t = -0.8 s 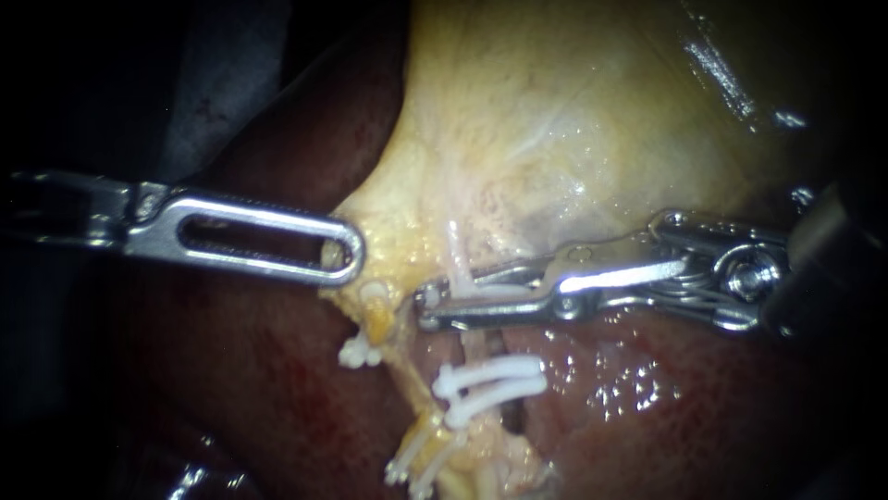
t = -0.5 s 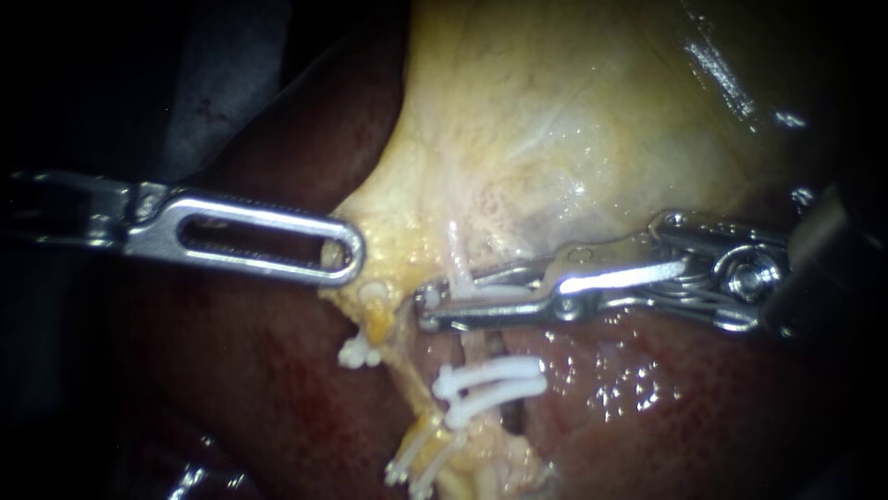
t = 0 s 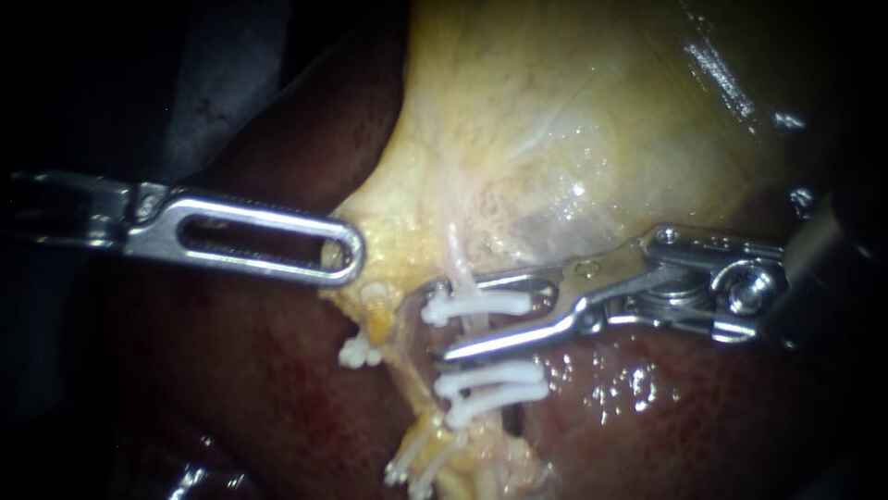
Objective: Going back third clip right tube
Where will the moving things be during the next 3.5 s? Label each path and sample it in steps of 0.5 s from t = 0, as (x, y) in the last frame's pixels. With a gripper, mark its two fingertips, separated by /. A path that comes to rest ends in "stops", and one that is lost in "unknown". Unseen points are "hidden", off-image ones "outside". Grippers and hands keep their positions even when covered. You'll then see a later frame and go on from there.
white surgical clip: (477, 306) (476, 307) (466, 304) (472, 303) (476, 303) (476, 307) (479, 307) (511, 304)
yellowish gallbladder: (583, 139) (583, 139) (583, 139) (583, 139) (583, 140) (583, 144) (586, 144) (608, 149)
left gripper: (362, 256)/(352, 260) (362, 256)/(352, 260) (362, 256)/(352, 260) (362, 256)/(352, 260) (362, 256)/(352, 260) (361, 254)/(351, 258) (364, 253)/(354, 257) (419, 274)/(409, 276)
right gripper: (423, 290)/(436, 357) (426, 286)/(447, 374) (412, 296)/(429, 382) (454, 277)/(472, 360) (503, 249)/(520, 333) (568, 200)/(587, 294) (579, 204)/(601, 301) (574, 206)/(597, 301)

